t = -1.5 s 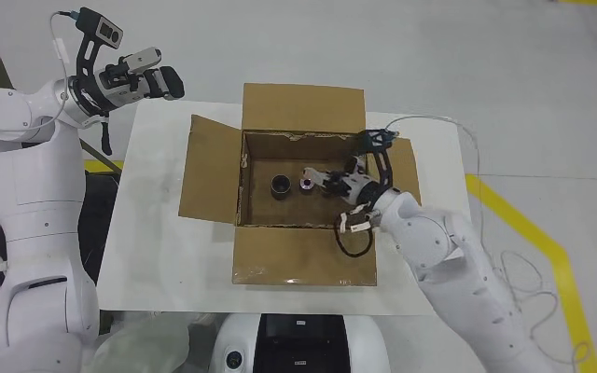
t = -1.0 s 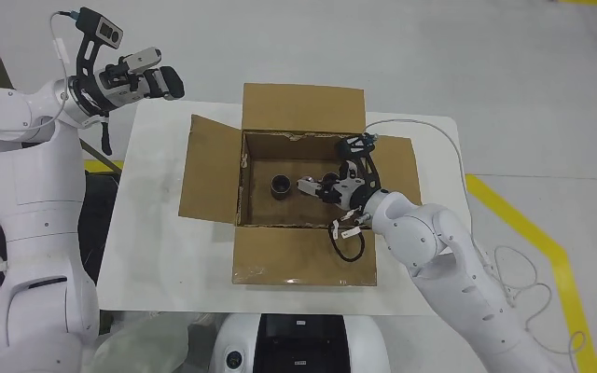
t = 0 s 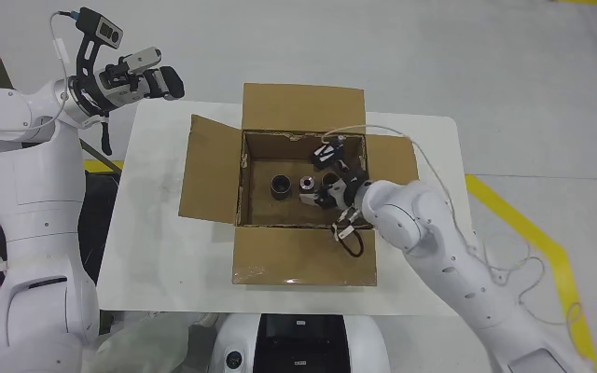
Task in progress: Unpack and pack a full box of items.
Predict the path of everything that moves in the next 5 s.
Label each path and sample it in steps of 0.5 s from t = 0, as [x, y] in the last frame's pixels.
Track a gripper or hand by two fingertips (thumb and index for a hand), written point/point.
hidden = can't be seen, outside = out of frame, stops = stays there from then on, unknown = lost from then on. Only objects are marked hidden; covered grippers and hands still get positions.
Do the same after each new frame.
tall dark metal sleeve: [329, 185] [329, 185] [329, 185] [329, 185] [329, 185] [329, 183] [329, 180] [323, 177] [333, 173] [376, 170] [435, 167]
robot's right gripper: [299, 199]/[343, 167] [303, 202]/[339, 162] [310, 199]/[345, 162] [318, 195]/[343, 166] [317, 197]/[343, 168] [322, 189]/[336, 173] [321, 186]/[337, 168] [319, 190]/[336, 169] [323, 188]/[341, 168] [365, 176]/[387, 157] [424, 168]/[449, 155]

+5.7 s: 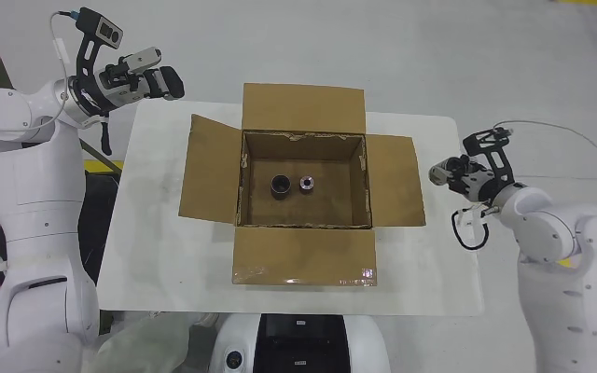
tall dark metal sleeve: [446, 172] [444, 171] [447, 177] [450, 187] stops
robot's right gripper: [435, 169]/[458, 162] [433, 168]/[457, 162] [436, 172]/[459, 169] [439, 181]/[461, 182] [439, 183]/[459, 186] [428, 181]/[472, 187] [439, 162]/[496, 163] [416, 161]/[477, 147] [353, 185]/[406, 151] [316, 199]/[356, 155] [299, 206]/[333, 162]

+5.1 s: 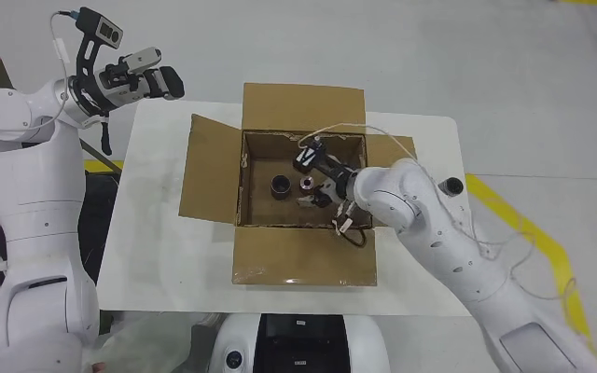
small silver metal cylinder: [307, 185] [307, 185] [307, 185] [307, 185] [307, 183] [308, 178] [312, 175] [332, 171] [363, 161] [408, 164] [443, 174]
robot's right gripper: [297, 204]/[331, 162] [293, 197]/[326, 160] [298, 196]/[326, 165] [297, 198]/[321, 172] [297, 194]/[315, 174] [302, 182]/[309, 174] [304, 181]/[312, 172] [313, 180]/[322, 171] [349, 164]/[360, 157] [398, 163]/[409, 158] [437, 171]/[448, 171]

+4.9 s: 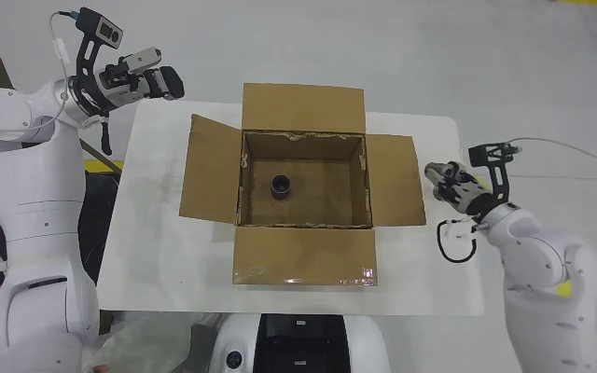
small silver metal cylinder: [442, 171] [448, 187] [452, 201] [450, 207] [445, 211] [440, 214] [440, 214] [440, 214] [440, 214] hidden hidden
robot's right gripper: [429, 170]/[440, 168] [443, 187]/[454, 187] [441, 201]/[452, 202] [439, 208]/[451, 209] [434, 210]/[445, 211] [425, 212]/[451, 214] [430, 201]/[470, 204] [444, 185]/[489, 185] [418, 169]/[466, 156] [353, 183]/[393, 154] [317, 201]/[346, 169]

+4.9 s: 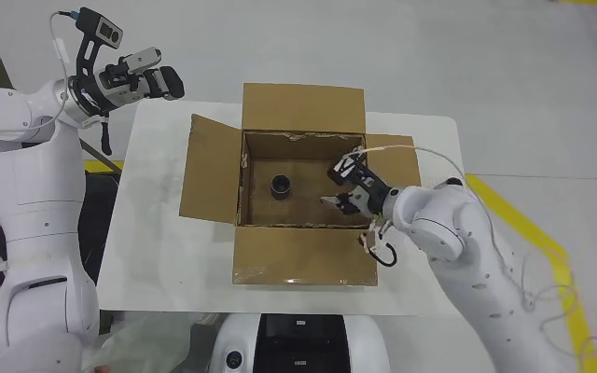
wide dark metal sleeve: [281, 186] [281, 186] [281, 186] [281, 186] [281, 186] [282, 183] [285, 178] [288, 175] [305, 173] [338, 168] [385, 163]
robot's right gripper: [320, 203]/[349, 169] [303, 201]/[330, 169] [288, 203]/[313, 173] [278, 208]/[300, 174] [272, 200]/[297, 167] [269, 197]/[292, 168] [275, 184]/[286, 170] [277, 181]/[289, 166] [295, 178]/[308, 161] [324, 175]/[339, 158] [373, 165]/[391, 153]

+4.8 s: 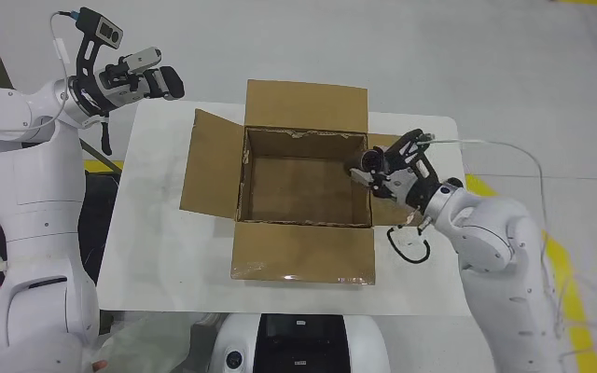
wide dark metal sleeve: [365, 163] [415, 162] [455, 178] [459, 198] [450, 211] [441, 224] [433, 234] [429, 236] stops
robot's right gripper: [352, 169]/[368, 154] [404, 164]/[423, 155] [448, 176]/[468, 173] [445, 196]/[466, 192] [431, 215]/[450, 209] [424, 229]/[443, 223] [420, 234]/[438, 227] [415, 236]/[433, 229] [414, 238]/[443, 227] [422, 247]/[463, 229] [415, 257]/[453, 235]

